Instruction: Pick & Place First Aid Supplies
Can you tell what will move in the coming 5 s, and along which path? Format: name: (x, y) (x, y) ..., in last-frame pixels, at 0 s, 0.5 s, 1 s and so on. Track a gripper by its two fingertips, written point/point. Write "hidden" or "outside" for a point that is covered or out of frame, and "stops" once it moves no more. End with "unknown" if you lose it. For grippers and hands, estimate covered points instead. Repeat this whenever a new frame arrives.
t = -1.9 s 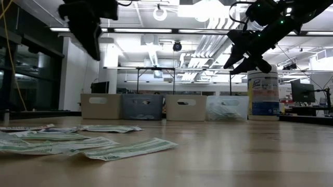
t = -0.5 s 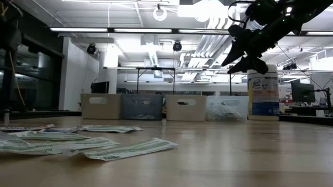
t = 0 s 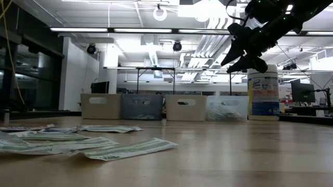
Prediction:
small white packet: hidden hidden hidden hidden hidden hidden (161, 24) (157, 44) (153, 63) (145, 86) (145, 97)
robot's left gripper: outside outside outside outside outside (122, 17)/(122, 17) (163, 21)/(163, 21) (163, 29)/(163, 29) (148, 63)/(148, 63) (140, 85)/(140, 85) (140, 94)/(140, 94)
robot's right gripper: (221, 65)/(227, 72) (221, 65)/(227, 72) (221, 65)/(227, 72) (221, 65)/(226, 72) (212, 45)/(215, 54) (210, 15)/(208, 27) (198, 10)/(198, 24) (189, 23)/(190, 36) (191, 25)/(191, 38) stops

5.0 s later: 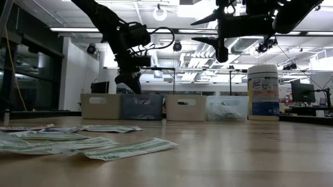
long red-printed bandage packet: (26, 128) (26, 128) (26, 128) (26, 128) (26, 128) (26, 128) (27, 127) (29, 126) (35, 121) (41, 114) (77, 93)
robot's left gripper: (140, 94)/(140, 94) (143, 90)/(141, 93) (125, 71)/(122, 73) (94, 71)/(86, 70) (59, 83)/(44, 82) (16, 104)/outside (7, 127)/(1, 129) (3, 146)/outside (8, 150)/(8, 150) (20, 130)/(20, 130) (66, 100)/(66, 100)
robot's right gripper: (191, 25)/(191, 38) (191, 23)/(191, 35) (198, 15)/(198, 29) (214, 23)/(214, 35) (223, 24)/(223, 36) (224, 25)/(224, 37) (225, 26)/(225, 38) (226, 28)/(226, 40) (230, 36)/(230, 47) (231, 39)/(231, 50) (231, 39)/(231, 50)

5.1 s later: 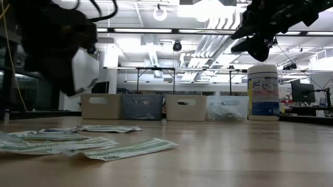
long red-printed bandage packet: (82, 90) (110, 75) (119, 77) (110, 82) hidden hidden hidden hidden hidden hidden hidden
robot's left gripper: (73, 97)/(73, 97) (107, 79)/(107, 79) (115, 82)/(115, 82) (108, 85)/(108, 85) (108, 96)/(108, 96) (103, 98)/(107, 97) (106, 85)/(109, 84) (113, 73)/(113, 71) (107, 85)/(100, 84) (112, 103)/(100, 104) (114, 121)/(100, 123)
robot's right gripper: (231, 39)/(231, 50) (230, 41)/(231, 51) (229, 43)/(231, 53) (228, 46)/(231, 55) stops

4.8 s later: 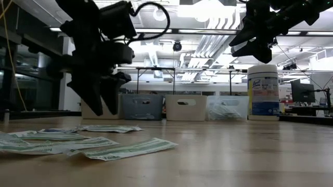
thin white bandage packet: (97, 127) (97, 127) (97, 126) (97, 126) (90, 126) (92, 112) (96, 98) (101, 87) hidden hidden hidden
green-striped bandage packet: (108, 128) (109, 128) (111, 128) (111, 128) (111, 128) (117, 128) stops
robot's left gripper: (116, 114)/(102, 116) (110, 131)/(96, 134) (98, 140)/(90, 142) (89, 143)/(89, 143) (96, 131)/(96, 131) (101, 113)/(101, 113) (102, 92)/(102, 92) (105, 78)/(105, 78) (105, 89)/(105, 89) (105, 99)/(105, 99) (108, 100)/(107, 100)

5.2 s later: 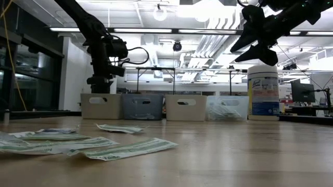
green-striped bandage packet: (119, 128) (119, 128) (119, 128) (119, 128) (119, 128) (119, 128) (120, 129) (123, 124) (146, 93) (174, 55) (202, 17)
robot's left gripper: (108, 100)/(107, 101) (113, 89)/(112, 89) (113, 82)/(112, 81) (108, 90)/(109, 87) (104, 112)/(109, 108) (98, 131)/(104, 128) (99, 130)/(105, 126) (104, 126)/(104, 126) (160, 63)/(160, 63) (186, 6)/(186, 6) (193, 3)/(193, 3)
robot's right gripper: (231, 52)/(235, 61) (231, 52)/(235, 61) (231, 52)/(234, 60) (236, 51)/(237, 59) (245, 60)/(245, 68) (267, 71)/(268, 78) (279, 70)/(279, 76) (296, 64)/(293, 73) (275, 13)/(269, 30) outside (226, 5)/(224, 15)

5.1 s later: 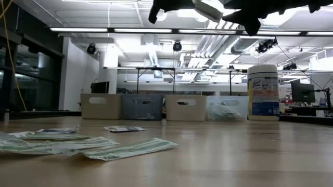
green-striped bandage packet: (208, 10) (209, 12) (209, 14) (209, 13) (210, 13) (215, 35) (218, 66) (219, 90) (223, 99) (225, 104) (225, 104)
robot's left gripper: (193, 5)/(193, 5) (194, 9)/(194, 9) (195, 8)/(195, 8) (196, 7)/(196, 7) (196, 5)/(196, 5) (188, 14)/(192, 9) (148, 14)/(152, 14) (136, 25)/(138, 26) (127, 33)/(129, 35) (123, 48)/(125, 47) (111, 66)/(106, 61)
robot's right gripper: (224, 8)/(222, 18) (211, 12)/(210, 26) (209, 16)/(209, 26) (213, 19)/(213, 24) (216, 20)/(216, 20) (218, 31)/(218, 31) (229, 66)/(229, 66) (225, 90)/(225, 90) (229, 94)/(232, 96) (228, 77)/(234, 82) (228, 55)/(231, 61)

